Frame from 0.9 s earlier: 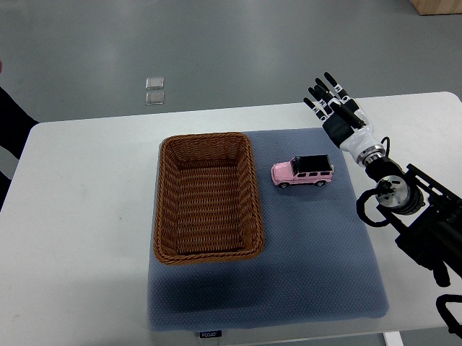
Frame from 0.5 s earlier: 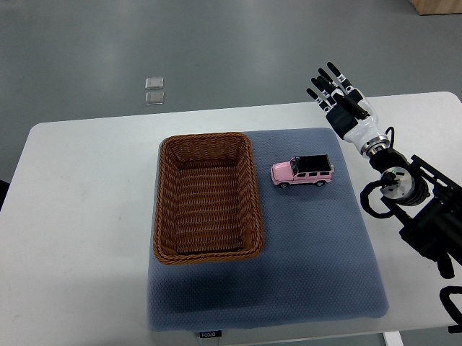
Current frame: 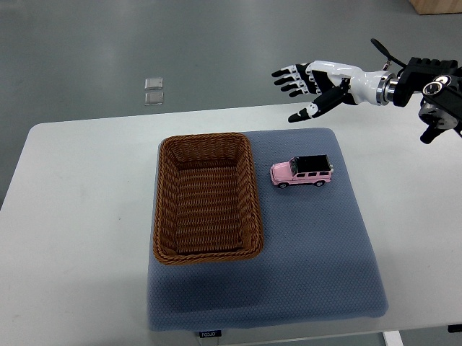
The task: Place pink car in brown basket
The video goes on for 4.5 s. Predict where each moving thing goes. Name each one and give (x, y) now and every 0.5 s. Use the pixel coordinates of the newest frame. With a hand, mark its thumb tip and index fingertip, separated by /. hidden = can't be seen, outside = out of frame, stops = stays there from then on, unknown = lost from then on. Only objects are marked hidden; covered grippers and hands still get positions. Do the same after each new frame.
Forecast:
pink toy car: (302, 171) (302, 171) (302, 171) (302, 171) (301, 131) (225, 149) (207, 169) (203, 185) stops
black and white robot hand: (289, 120)/(272, 74) (303, 178)/(270, 142) (309, 186)/(279, 151) (311, 183)/(289, 158) (312, 142)/(290, 117) (237, 157)/(215, 134) (219, 178)/(197, 153) (228, 165)/(201, 128) (267, 92)/(269, 49) (346, 97)/(344, 69)

